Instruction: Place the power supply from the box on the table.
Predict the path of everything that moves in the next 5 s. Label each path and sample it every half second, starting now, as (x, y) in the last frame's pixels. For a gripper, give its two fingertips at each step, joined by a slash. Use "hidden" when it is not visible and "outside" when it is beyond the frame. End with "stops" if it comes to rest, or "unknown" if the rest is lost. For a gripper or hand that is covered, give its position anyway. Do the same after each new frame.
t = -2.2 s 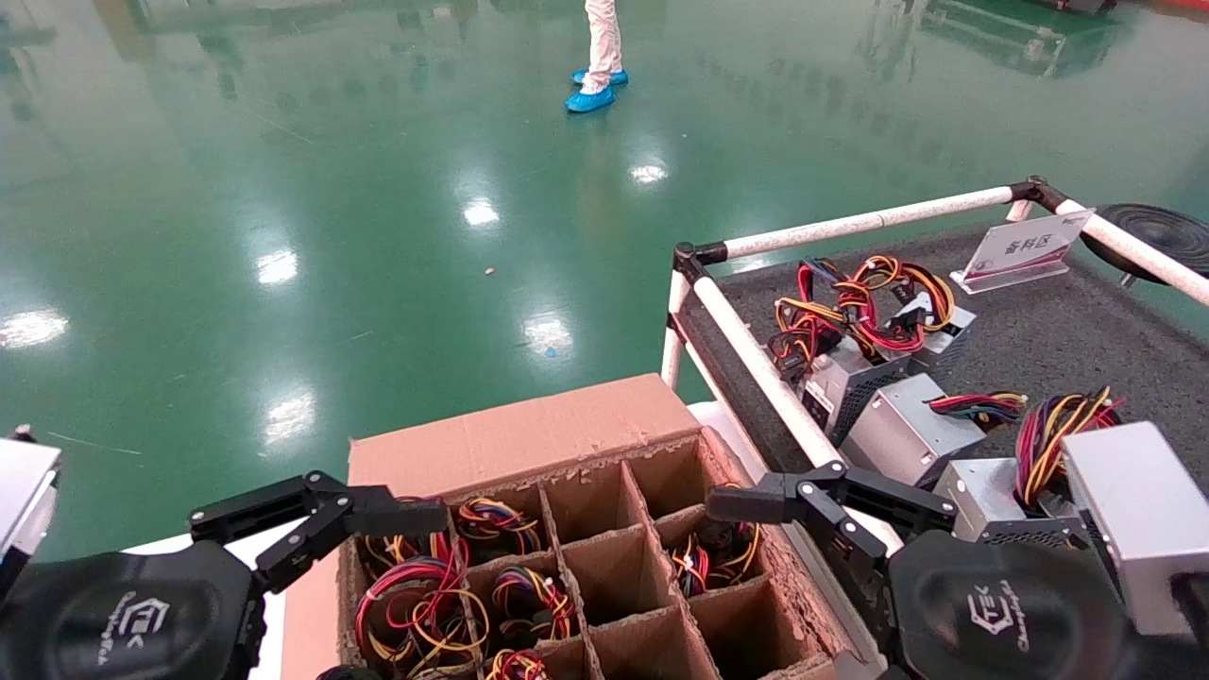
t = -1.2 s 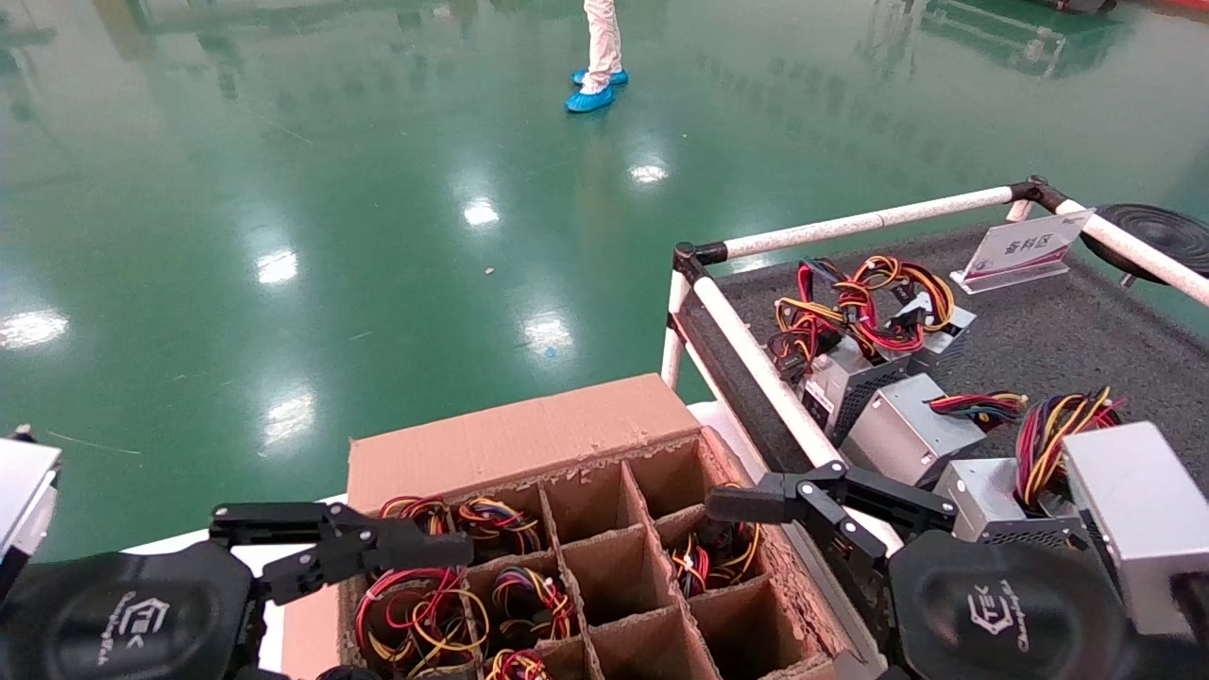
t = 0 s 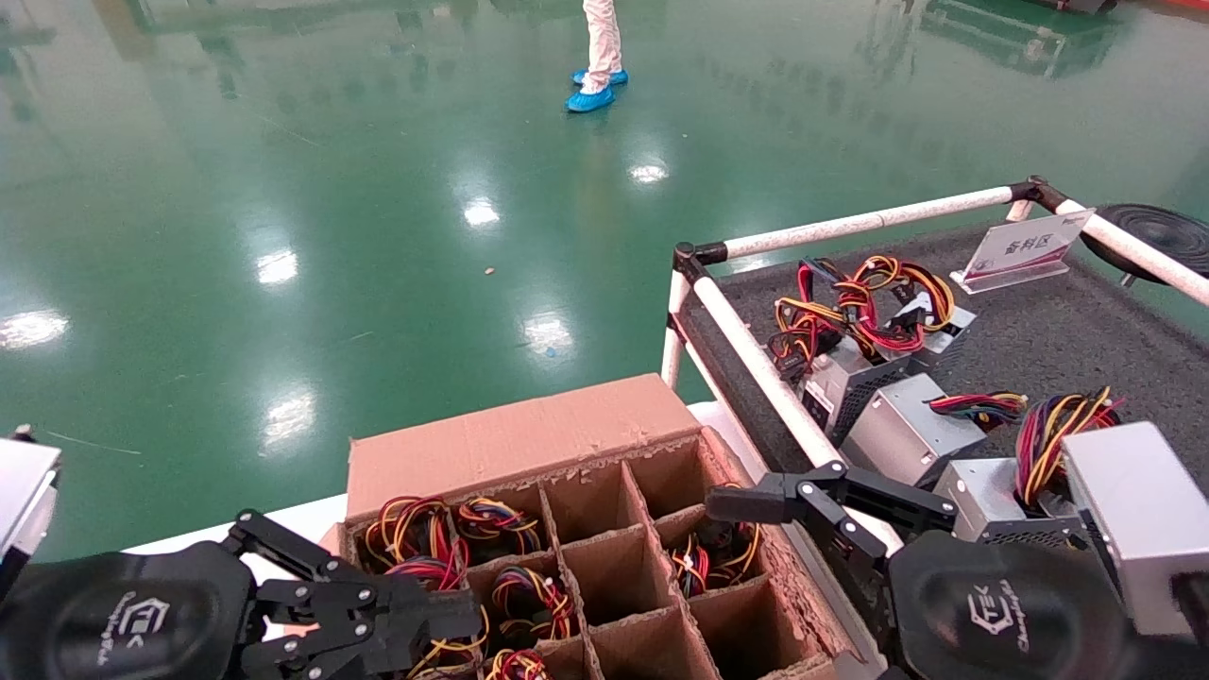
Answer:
grey power supply with coloured cables: (518, 674) (518, 674) (518, 674) (518, 674) (518, 674) (518, 674) (518, 676) (531, 639) (545, 602) (565, 542) (616, 388)
left gripper: (478, 608)/(480, 620) (476, 580)/(478, 646) (467, 542)/(468, 675) (453, 521)/(454, 678) stops
right gripper: (708, 502)/(714, 678) (702, 549)/(710, 678) (656, 620)/(663, 678) (584, 623)/(583, 678) (536, 623)/(531, 678) (523, 648)/(517, 678) (514, 678)/(512, 678) (527, 586)/(529, 579) (539, 491)/(547, 478) (563, 378)/(574, 360) (628, 188)/(639, 174)

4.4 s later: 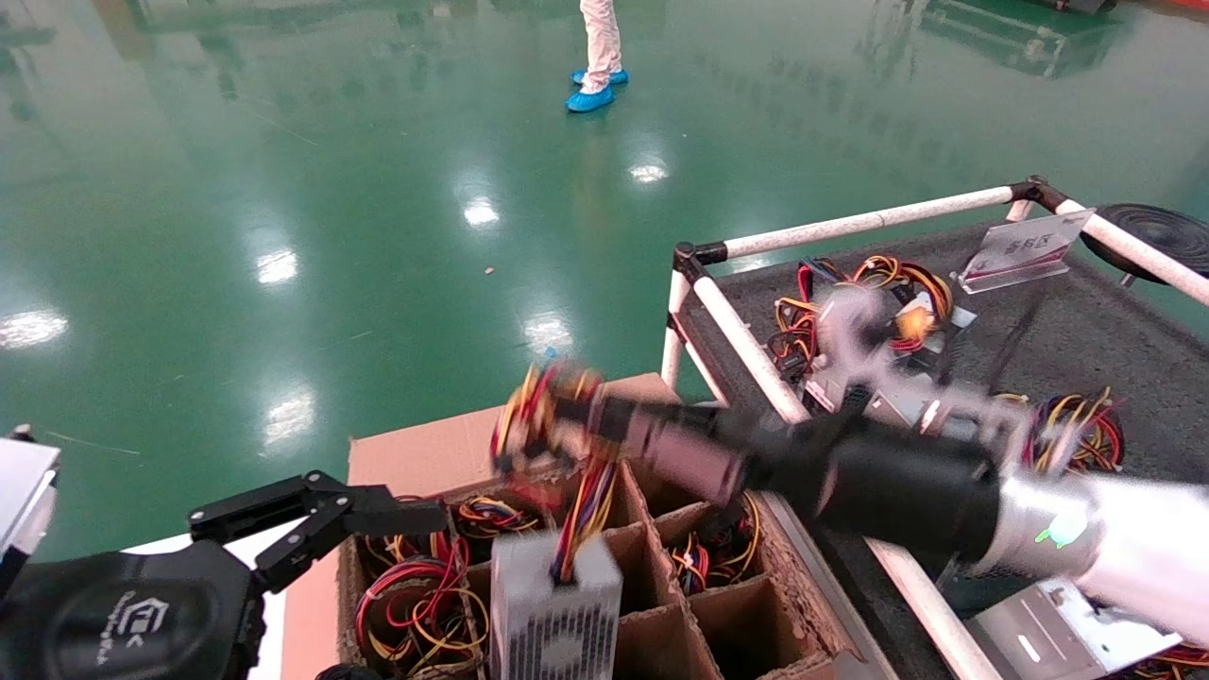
grey power supply with coloured cables: (555, 572) (606, 419) (653, 290) (688, 258) (723, 227) (751, 236) (778, 246) (787, 243) (764, 233) (770, 226) (797, 237)
right gripper: (550, 416)/(561, 397) (615, 226)/(626, 211) (675, 72)/(687, 61) (717, 65)/(729, 55) (759, 59)/(771, 49) (771, 91)/(783, 82) (783, 124)/(795, 114) (795, 106)/(806, 97) (787, 67)/(798, 57) (787, 63)/(798, 54) (823, 85)/(835, 77)

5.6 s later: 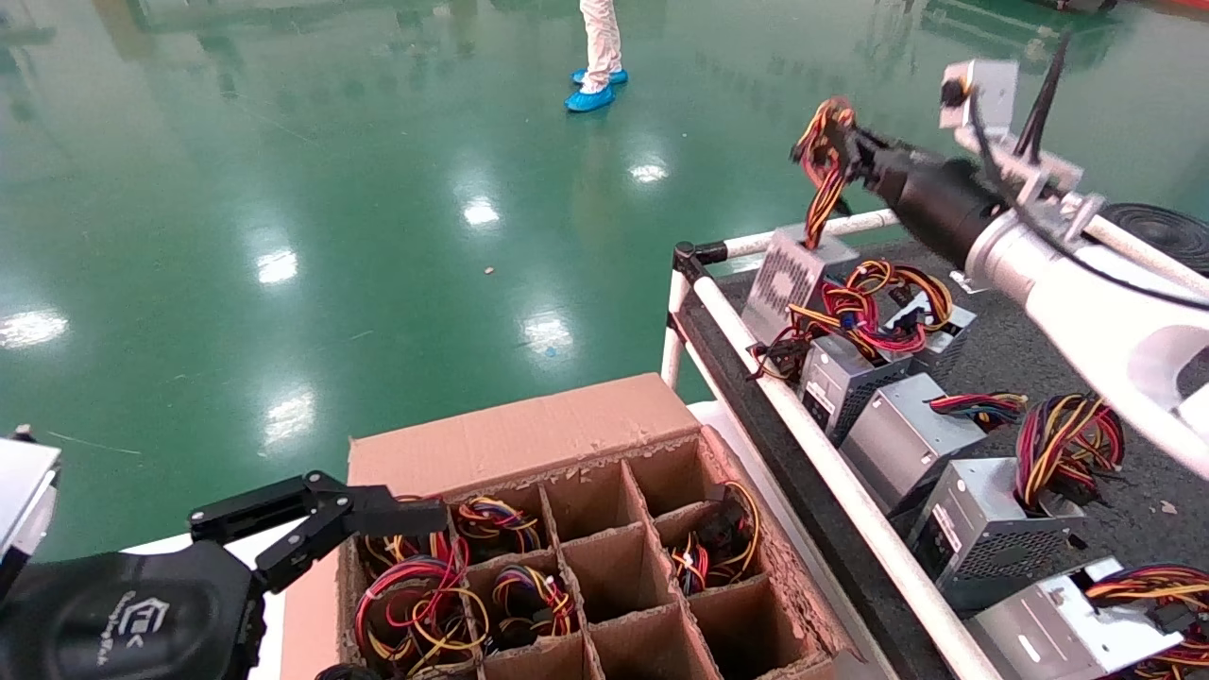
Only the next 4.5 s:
grey power supply with coloured cables: (801, 263) (782, 283) stops
right gripper: (826, 132)/(839, 125) (786, 187)/(799, 179) (777, 210)/(795, 204) (770, 206)/(813, 203) (769, 212)/(835, 207) (776, 206)/(853, 203) (784, 200)/(871, 198) (780, 177)/(864, 174) (776, 164)/(855, 158) (767, 187)/(838, 164)

